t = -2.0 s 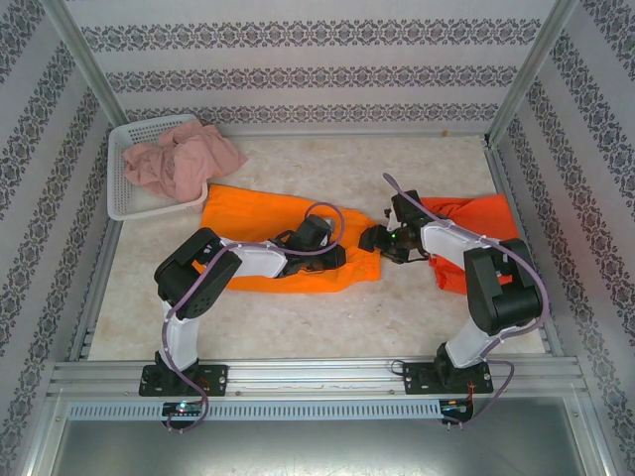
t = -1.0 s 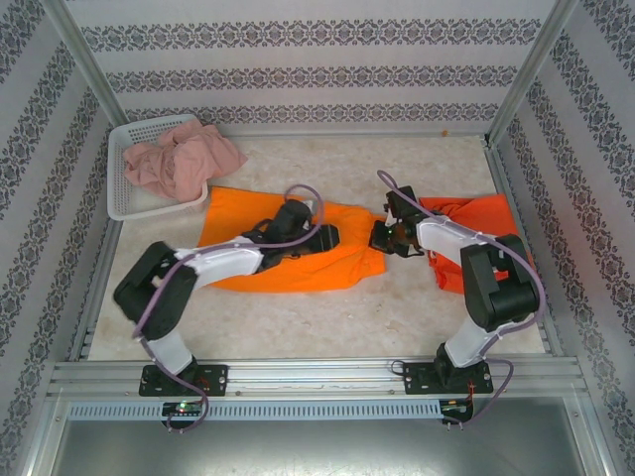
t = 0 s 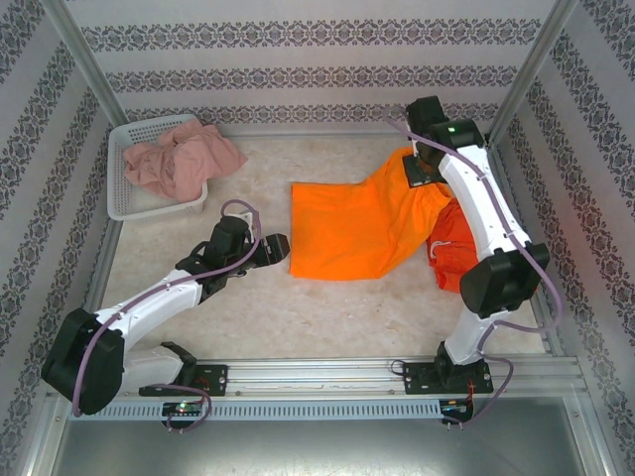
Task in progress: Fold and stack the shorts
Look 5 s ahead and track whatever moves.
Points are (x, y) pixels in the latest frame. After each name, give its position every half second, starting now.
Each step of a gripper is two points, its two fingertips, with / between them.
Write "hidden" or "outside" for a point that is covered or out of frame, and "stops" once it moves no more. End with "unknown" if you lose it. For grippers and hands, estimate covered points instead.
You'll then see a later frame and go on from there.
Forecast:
orange shorts: (367, 222) (351, 223) (335, 226) (328, 231) (326, 233) (325, 233) (325, 243) (325, 254) stops
robot's left gripper: (264, 247)/(286, 243) (276, 255)/(291, 251) (284, 270)/(294, 267) (284, 268)/(297, 264) (264, 236)/(286, 227) (295, 226)/(314, 212) (282, 258)/(298, 246) (271, 244)/(290, 232) (293, 229)/(312, 214) (286, 230)/(306, 215) (289, 220)/(310, 210)
robot's right gripper: (426, 176)/(427, 176) (391, 172)/(393, 172) (353, 181)/(354, 181) (296, 202)/(314, 203) (308, 176)/(331, 187) (329, 231)/(348, 248) (326, 249)/(344, 265) (324, 232)/(346, 249) (330, 244)/(352, 262) (341, 269)/(364, 288) (346, 257)/(373, 268)

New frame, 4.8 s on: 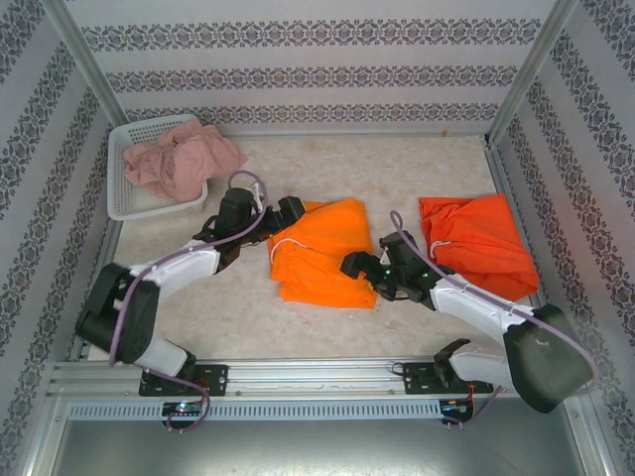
orange shorts: (325, 254) (325, 254) (324, 254) (322, 255) (322, 255) (322, 255) (322, 255) (346, 244) (395, 228) (438, 219) (463, 217)
robot's left gripper: (282, 221)/(303, 208) (285, 262)/(310, 252) (280, 266)/(304, 257) (279, 266)/(303, 257) (279, 267)/(303, 258) (279, 267)/(303, 258) (279, 266)/(302, 257) (270, 263)/(294, 253) (268, 265)/(292, 255) stops
robot's right gripper: (343, 268)/(368, 284) (363, 252)/(394, 260) (369, 241)/(398, 247) (356, 246)/(378, 252) (350, 248)/(366, 252) (351, 250)/(365, 253) (357, 252)/(358, 252) (378, 232)/(378, 232) (417, 205)/(418, 205) (455, 192)/(455, 192) (488, 190)/(488, 190)

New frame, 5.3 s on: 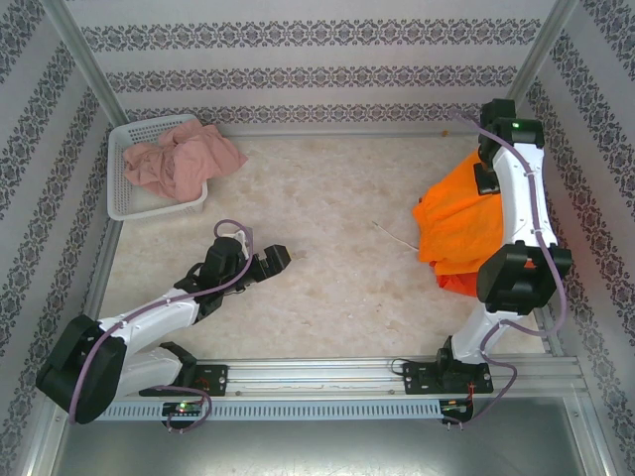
orange shorts: (471, 219) (476, 232) stops
pink shorts: (183, 161) (183, 161) (183, 161) (183, 161) (184, 161) (223, 158) (271, 154) (287, 174) (296, 200) (304, 226) (306, 231)
robot's left gripper: (264, 264)/(287, 254) (259, 260)/(283, 250) (186, 194)/(215, 177) (157, 159)/(180, 136) (187, 161)/(187, 161) (152, 73)/(152, 73) (231, 63)/(231, 63) (263, 80)/(263, 80) (316, 212)/(344, 234) (262, 190)/(299, 196) (238, 229)/(272, 229)
robot's right gripper: (507, 189)/(508, 189) (508, 188)/(550, 183) (453, 182)/(486, 199) (406, 217)/(430, 230) (404, 224)/(428, 237) (406, 221)/(431, 233) (407, 218)/(431, 229) (405, 213)/(429, 225) (405, 220)/(429, 232) (378, 220)/(406, 229) (348, 190)/(377, 195)

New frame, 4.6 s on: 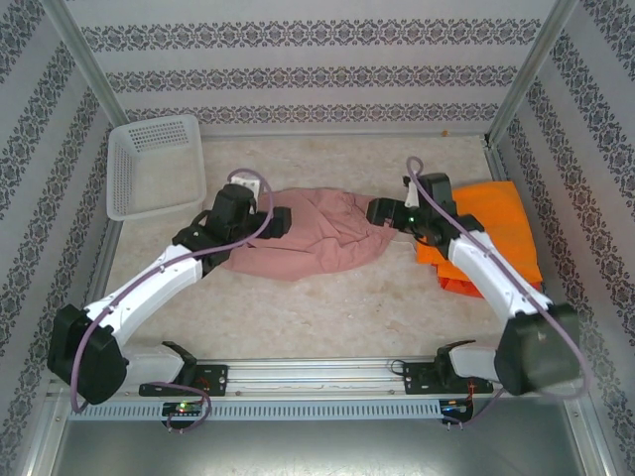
pink shorts: (306, 231) (306, 231) (306, 231) (306, 231) (306, 231) (304, 230) (311, 225) (321, 220) (328, 215) stops
robot's left gripper: (249, 209)/(285, 212) (236, 234)/(270, 233) (225, 245)/(259, 243) (221, 244)/(255, 242) (221, 247)/(255, 243) (219, 249)/(253, 245) (217, 248)/(251, 244) (207, 241)/(241, 236) (227, 251)/(255, 241) (243, 243)/(261, 231) (261, 230)/(262, 228)
robot's right gripper: (373, 211)/(403, 217) (339, 188)/(368, 192) (330, 192)/(333, 192) (321, 133)/(334, 136) (317, 186)/(343, 187) (330, 198)/(331, 198) (325, 116)/(325, 116) (368, 215)/(378, 212) (380, 242)/(410, 244) (380, 246)/(407, 254) (380, 251)/(406, 260)

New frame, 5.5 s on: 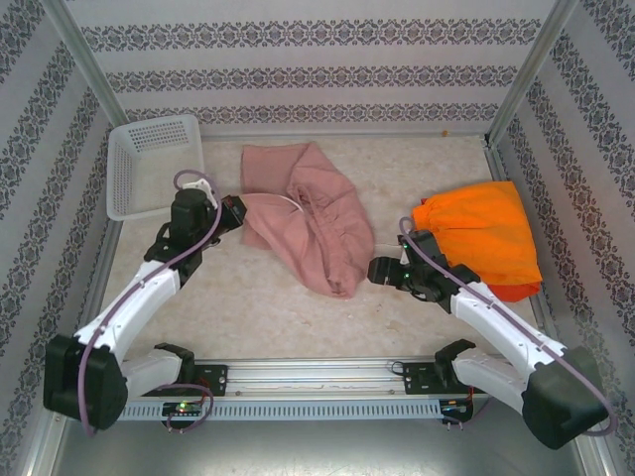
pink shorts: (309, 213) (303, 214) (297, 215) (293, 217) (299, 228) (287, 195) (304, 131) (309, 207) (304, 215) stops
robot's left gripper: (242, 202)/(242, 202) (227, 255)/(227, 255) (226, 255)/(226, 255) (225, 255)/(225, 255) (216, 252)/(216, 252) (225, 176)/(225, 176) (189, 77)/(189, 77) (212, 249)/(212, 249) (206, 251)/(207, 250) (195, 264)/(212, 254) (190, 282)/(205, 266)
robot's right gripper: (373, 270)/(399, 276) (326, 271)/(350, 265) (320, 279)/(338, 273) (335, 271)/(337, 270) (397, 259)/(398, 260) (374, 188)/(375, 188) (423, 138)/(424, 139) (375, 233)/(390, 243) (360, 248)/(381, 252) (364, 261)/(374, 262) (376, 258)/(376, 258)

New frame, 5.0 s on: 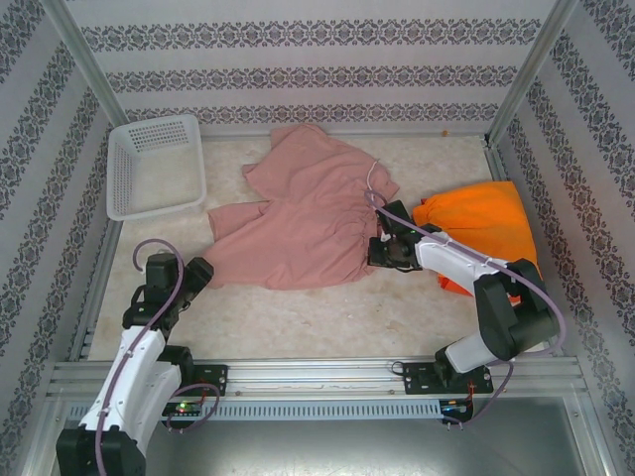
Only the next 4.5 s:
pink shorts: (304, 216) (304, 216) (305, 217) (307, 218) (309, 218) (309, 217) (299, 213) (286, 226) (284, 233) (291, 221)
robot's left gripper: (190, 282)/(205, 266) (208, 269)/(208, 269) (177, 225)/(190, 218) (191, 290)/(207, 273) (207, 294)/(215, 283) (212, 273)/(212, 273) (181, 218)/(181, 218) (167, 205)/(167, 205) (183, 185)/(183, 185) (209, 150)/(209, 150)
robot's right gripper: (376, 258)/(376, 258) (375, 258)/(375, 258) (387, 247)/(388, 247) (393, 262)/(393, 262) (393, 262)/(393, 262) (393, 262)/(393, 262) (391, 246)/(391, 246) (397, 226)/(397, 226) (399, 225)/(399, 225) (399, 218)/(399, 218)

